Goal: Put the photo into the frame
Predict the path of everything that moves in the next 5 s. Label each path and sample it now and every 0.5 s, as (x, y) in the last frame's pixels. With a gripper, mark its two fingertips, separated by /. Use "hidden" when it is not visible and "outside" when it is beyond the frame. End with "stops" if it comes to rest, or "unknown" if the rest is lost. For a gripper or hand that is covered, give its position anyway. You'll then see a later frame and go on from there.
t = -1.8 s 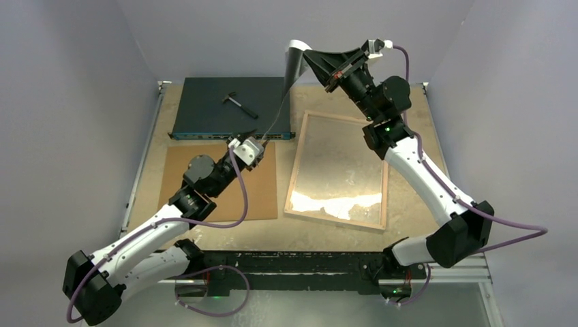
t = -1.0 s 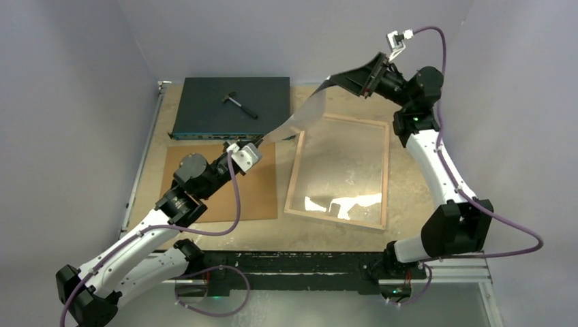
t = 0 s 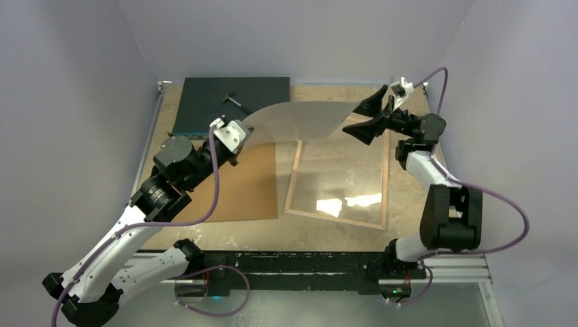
white photo sheet: (298, 121) (297, 118) (296, 119) (296, 123) (295, 128) (308, 140) (322, 151) (332, 162) (335, 168) (338, 170) (338, 173)
robot's left gripper: (253, 126)/(253, 127) (255, 130)/(256, 131) (258, 131)/(258, 132) (259, 123)/(259, 124) (235, 98)/(261, 120) (211, 89)/(242, 106) (210, 88)/(242, 105) (226, 103)/(252, 121) (231, 99)/(256, 119) (246, 105)/(269, 124) (256, 139)/(273, 158)
robot's right gripper: (344, 127)/(348, 108) (334, 124)/(333, 110) (331, 118)/(330, 100) (326, 124)/(326, 123) (327, 116)/(327, 116) (334, 85)/(334, 85) (347, 116)/(347, 116) (361, 139)/(361, 139) (364, 143)/(364, 143) (368, 150)/(373, 152) (372, 159)/(376, 161)

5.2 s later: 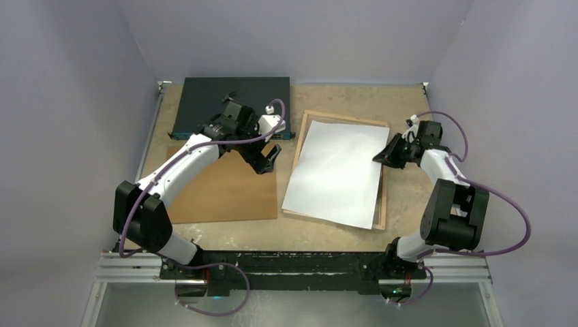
robot's left gripper: (258, 151)/(273, 169) (259, 152)/(273, 171) (260, 150)/(274, 168) (260, 149)/(274, 168) (259, 143)/(274, 162) (215, 118)/(235, 129) (161, 150)/(181, 153) (142, 180)/(158, 182) (145, 189)/(159, 191) (148, 188)/(159, 190) (153, 179)/(161, 182)
robot's right gripper: (374, 159)/(375, 159) (379, 157)/(380, 158) (374, 160)/(378, 164) (377, 153)/(381, 156) (382, 144)/(396, 153) (324, 138)/(346, 140) (302, 136)/(307, 136) (256, 163)/(278, 158) (257, 170)/(279, 167) (252, 171)/(274, 170) (252, 174)/(272, 178)

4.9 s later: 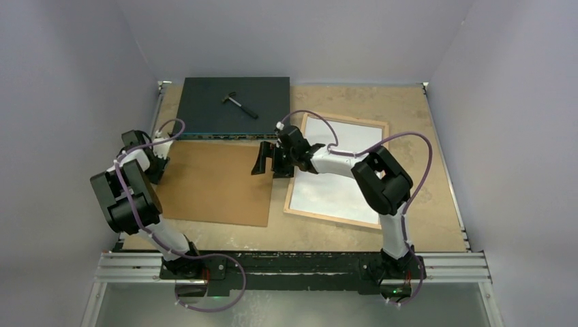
brown backing board: (215, 182) (219, 181) (232, 184) (247, 188) (249, 188) (249, 188) (249, 188) (250, 187) (253, 182) (255, 177) (249, 151)
robot's left gripper: (152, 181)/(161, 184) (159, 177)/(165, 180) (177, 175)/(182, 179) (191, 173)/(195, 177) (194, 173)/(198, 177) (195, 174)/(198, 176) (195, 174)/(198, 176) (196, 175)/(198, 176) (196, 175)/(198, 177) (203, 173)/(212, 181) (197, 127)/(208, 158)
robot's right gripper: (252, 173)/(271, 177) (253, 167)/(271, 173) (274, 165)/(291, 174) (287, 171)/(303, 180) (291, 175)/(308, 182) (294, 178)/(310, 183) (294, 179)/(309, 184) (293, 181)/(306, 187) (290, 177)/(295, 183) (288, 173)/(288, 173) (285, 148)/(285, 148)

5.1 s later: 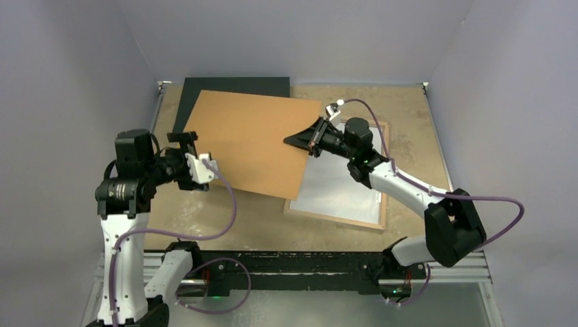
brown backing board: (247, 143) (242, 128) (238, 124) (235, 126) (236, 143) (239, 155) (240, 156) (238, 152) (233, 147) (229, 144) (227, 147)
robot's left gripper: (199, 136)/(207, 168) (205, 143)/(207, 165) (204, 134)/(204, 135) (207, 136)/(207, 137) (210, 141)/(210, 142) (212, 150)/(212, 151) (213, 149)/(213, 150) (213, 147)/(212, 148) (211, 144)/(211, 145) (211, 141)/(211, 142) (209, 129)/(210, 142)
robot's right gripper: (285, 139)/(285, 139) (285, 125)/(285, 125) (286, 124)/(286, 125) (282, 138)/(295, 144) (329, 123)/(356, 111) (277, 129)/(296, 103) (246, 155)/(256, 125) (241, 172)/(246, 152) (243, 162)/(244, 156) (240, 160)/(244, 150) (241, 153)/(241, 152)

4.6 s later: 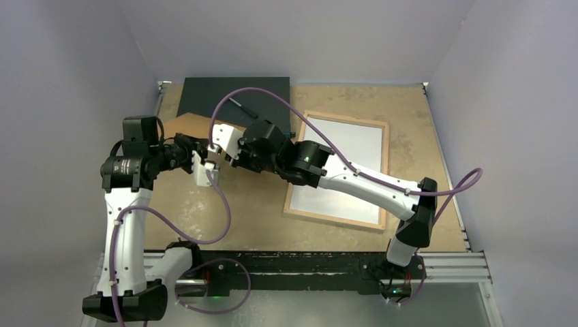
brown backing board: (228, 144) (226, 148) (264, 119) (275, 105) (269, 96) (268, 94) (273, 98) (283, 105) (322, 136) (339, 155) (342, 161)
robot's left gripper: (210, 141)/(210, 142) (203, 111)/(209, 138) (177, 79)/(203, 107) (179, 81)/(209, 94) (187, 114)/(205, 117) (203, 114)/(211, 117) (207, 102)/(215, 106) (184, 107)/(199, 106) (217, 125)/(231, 130) (244, 141)/(256, 147) (253, 141)/(264, 148)
robot's right gripper: (240, 156)/(241, 150) (241, 153)/(242, 153) (263, 122)/(263, 122) (305, 115)/(305, 115) (314, 105)/(314, 105) (309, 102)/(309, 102) (310, 105)/(310, 105) (322, 114)/(322, 114) (360, 145)/(360, 145) (369, 158)/(369, 159) (371, 163)/(371, 163)

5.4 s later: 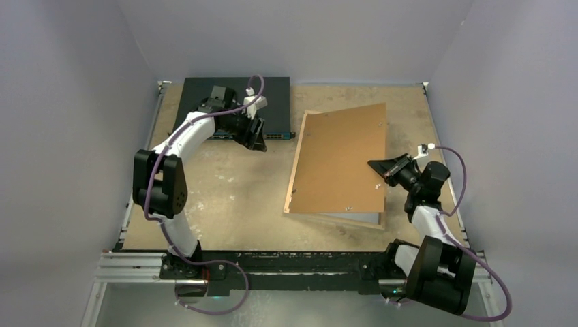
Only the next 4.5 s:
robot's left gripper: (256, 142)/(266, 149) (258, 144)/(267, 150) (258, 144)/(267, 150) (258, 144)/(267, 150) (259, 145)/(268, 150) (259, 145)/(268, 150) (262, 154)/(269, 159) (277, 174)/(282, 178) (284, 176)/(287, 179) (284, 177)/(287, 180)
robot's right gripper: (370, 161)/(370, 161) (371, 159)/(371, 159) (371, 160)/(371, 160) (372, 161)/(372, 161) (372, 161)/(372, 161) (372, 162)/(372, 162) (372, 162)/(372, 164) (372, 165)/(373, 167) (363, 168)/(371, 175) (362, 167)/(380, 178)

